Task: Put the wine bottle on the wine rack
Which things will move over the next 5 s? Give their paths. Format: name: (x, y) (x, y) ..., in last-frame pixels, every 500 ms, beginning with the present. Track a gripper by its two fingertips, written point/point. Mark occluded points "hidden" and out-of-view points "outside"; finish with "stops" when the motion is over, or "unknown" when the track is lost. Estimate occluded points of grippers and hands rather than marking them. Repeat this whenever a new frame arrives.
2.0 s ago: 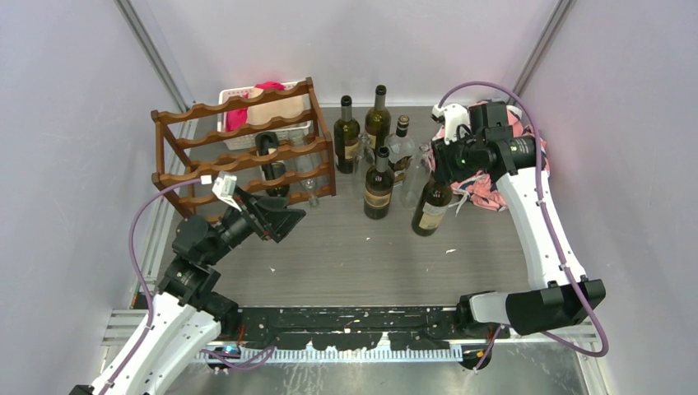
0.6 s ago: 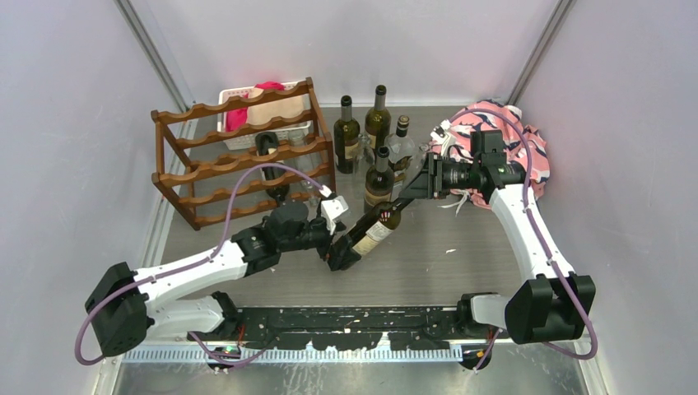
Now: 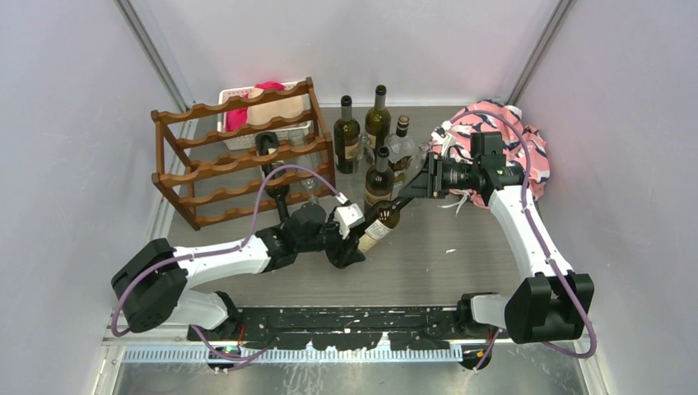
wine bottle with white label: (370, 234) (365, 258) (365, 268) stops
robot's left gripper: (352, 235)/(362, 252) (340, 252)/(347, 275) (335, 263)/(339, 286) (341, 264)/(343, 287) stops
robot's right gripper: (399, 194)/(404, 194) (402, 213)/(415, 204) (418, 262)/(418, 231) (405, 279)/(400, 250) (401, 275)/(397, 251) (400, 282)/(394, 252) (396, 283)/(391, 253) (392, 281)/(389, 253) (393, 280)/(389, 255) (400, 282)/(396, 251) (405, 276)/(402, 259)

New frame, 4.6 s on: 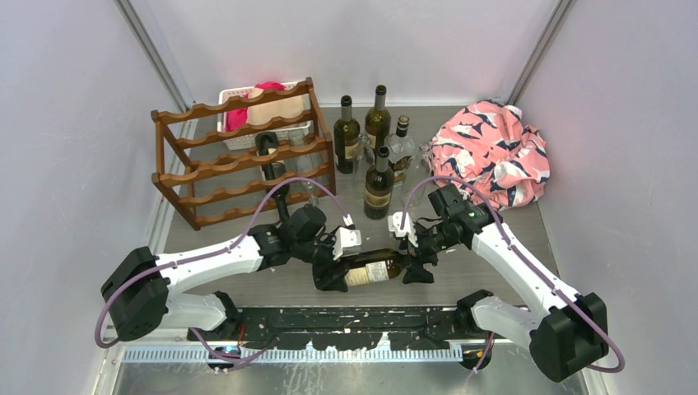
wooden wine rack: (245, 152) (245, 152) (245, 152) (245, 152) (245, 152) (245, 152) (245, 152) (245, 152) (247, 154) (252, 158) (256, 165)
robot's left gripper: (345, 262)/(347, 286) (343, 264)/(345, 288) (344, 264)/(346, 288) (343, 254)/(347, 283) (330, 234)/(342, 266) (273, 174)/(302, 191) (252, 153)/(277, 178) (246, 149)/(261, 164) (251, 155)/(260, 165) (264, 160)/(270, 167) (274, 165)/(279, 170)
robot's right gripper: (403, 281)/(399, 250) (404, 273)/(402, 263) stops

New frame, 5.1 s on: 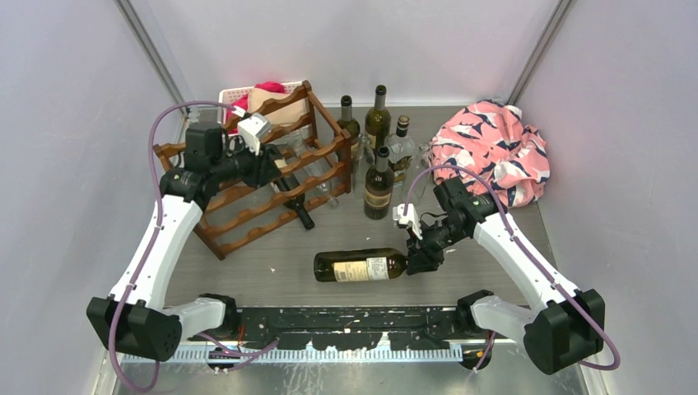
wine bottle with white label: (365, 265) (360, 261) (342, 260) (325, 260) (299, 247) (295, 247) (293, 244) (294, 234) (282, 225) (266, 208) (255, 194)
robot's left gripper: (276, 168)/(281, 172) (266, 167)/(287, 178) (244, 177)/(272, 191) (242, 177)/(272, 192) (233, 180)/(266, 196) (233, 180)/(266, 197) (235, 180)/(268, 198) (236, 181)/(268, 198) (237, 180)/(269, 199) (236, 181)/(268, 198) (228, 181)/(262, 197)
robot's right gripper: (407, 272)/(406, 262) (402, 269)/(402, 259) (404, 264)/(404, 254) (369, 275)/(372, 263) (335, 265)/(340, 255) (328, 267)/(334, 258) (323, 265)/(330, 257) (323, 261)/(330, 253) (312, 255)/(320, 247) (283, 240)/(292, 234) (272, 229)/(281, 224)

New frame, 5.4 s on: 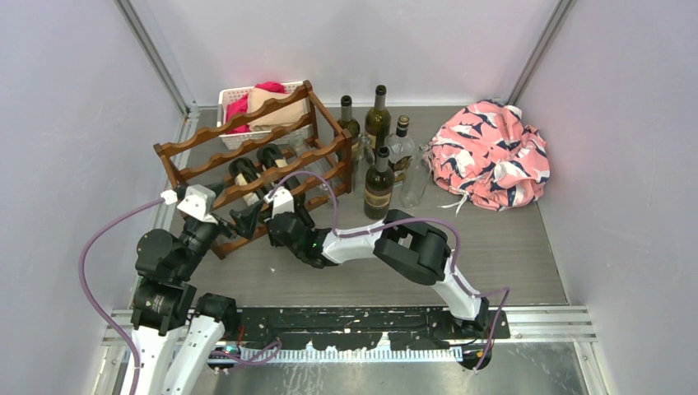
robot's left gripper: (227, 181)/(262, 198) (227, 182)/(261, 198) (225, 182)/(260, 198) (220, 183)/(256, 199) (217, 181)/(255, 197) (217, 189)/(251, 203) (240, 197)/(264, 203) (266, 201)/(283, 202) (326, 223)/(348, 241) (343, 211)/(369, 232) (346, 187)/(373, 209)
robot's right gripper: (269, 225)/(278, 221) (256, 221)/(273, 213) (250, 230)/(274, 216) (255, 238)/(280, 221) (262, 253)/(284, 229) (298, 278)/(306, 245) (362, 280)/(354, 241) (394, 235)/(404, 194) (418, 216)/(441, 191) (424, 205)/(449, 195) (431, 205)/(458, 192)

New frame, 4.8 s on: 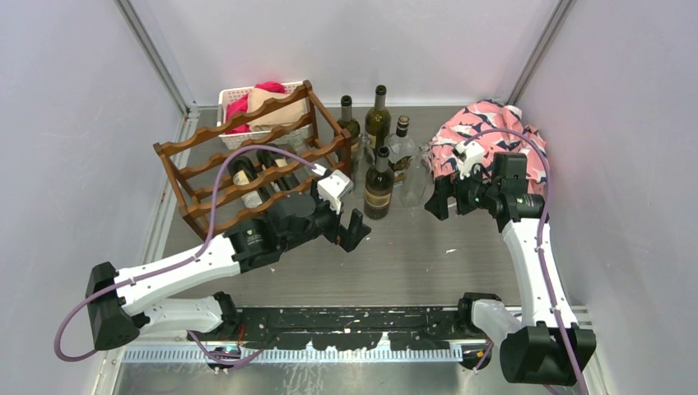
wine bottle with brown label: (378, 187) (378, 187) (378, 187) (378, 187) (378, 187) (378, 187) (377, 186) (362, 210) (330, 244) (292, 251) (284, 246)
robot's left gripper: (343, 204)/(369, 226) (347, 178)/(376, 200) (350, 182)/(378, 204) (354, 176)/(382, 197) (363, 166)/(385, 181) (373, 160)/(392, 173) (387, 159)/(392, 163) (380, 185)/(384, 193) (360, 227)/(362, 237) (327, 242)/(326, 252) (310, 253)/(307, 263)

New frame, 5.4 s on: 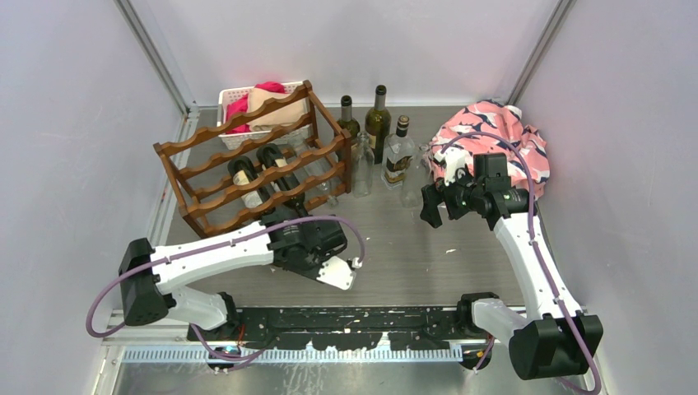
wine bottle with brown label: (278, 242) (259, 242) (244, 238) (239, 236) (236, 234) (232, 230) stops
robot's left gripper: (302, 256)/(298, 265) (293, 259)/(288, 268) (280, 261)/(274, 268) (275, 260)/(269, 267) (271, 258)/(266, 266) (260, 257)/(251, 271) (265, 250)/(249, 280) (277, 260)/(260, 292) (303, 249)/(304, 285) (287, 283)/(288, 283) (267, 272)/(267, 272)

